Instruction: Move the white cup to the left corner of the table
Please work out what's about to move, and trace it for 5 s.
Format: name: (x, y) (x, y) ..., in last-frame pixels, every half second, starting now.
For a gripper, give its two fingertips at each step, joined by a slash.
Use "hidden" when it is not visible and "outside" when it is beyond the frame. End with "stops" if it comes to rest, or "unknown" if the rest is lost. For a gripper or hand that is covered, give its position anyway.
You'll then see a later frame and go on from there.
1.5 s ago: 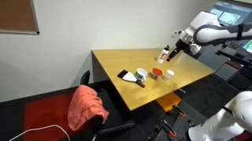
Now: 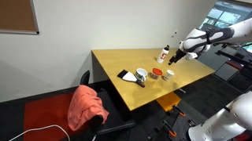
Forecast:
white paper cup: (169, 75) (169, 75) (169, 75) (169, 75) (169, 75) (169, 75) (169, 75) (169, 74) (172, 70) (168, 69) (163, 68)
gripper: (174, 62)/(169, 65) (174, 65)/(170, 67) (173, 67)/(168, 68) (172, 69)/(166, 70) (172, 71)/(167, 71) (169, 73)/(165, 73) (167, 74)/(165, 74) (167, 72)/(167, 72) (171, 69)/(171, 69) (166, 67)/(166, 67) (162, 67)/(162, 68)

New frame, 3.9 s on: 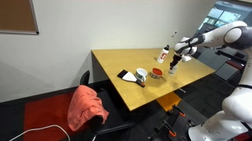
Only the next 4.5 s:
white paper cup: (173, 70) (168, 69) (164, 69) (158, 67) (149, 67) (140, 73) (135, 81) (133, 85) stops
gripper: (171, 69)/(171, 69) (167, 67)/(167, 67) (162, 67)/(162, 68) (161, 68)/(161, 68) (150, 66)/(150, 67) (141, 74)/(142, 74) (138, 83)/(138, 83) (135, 86)/(136, 86) (135, 88)/(135, 88) (132, 83)/(135, 89)

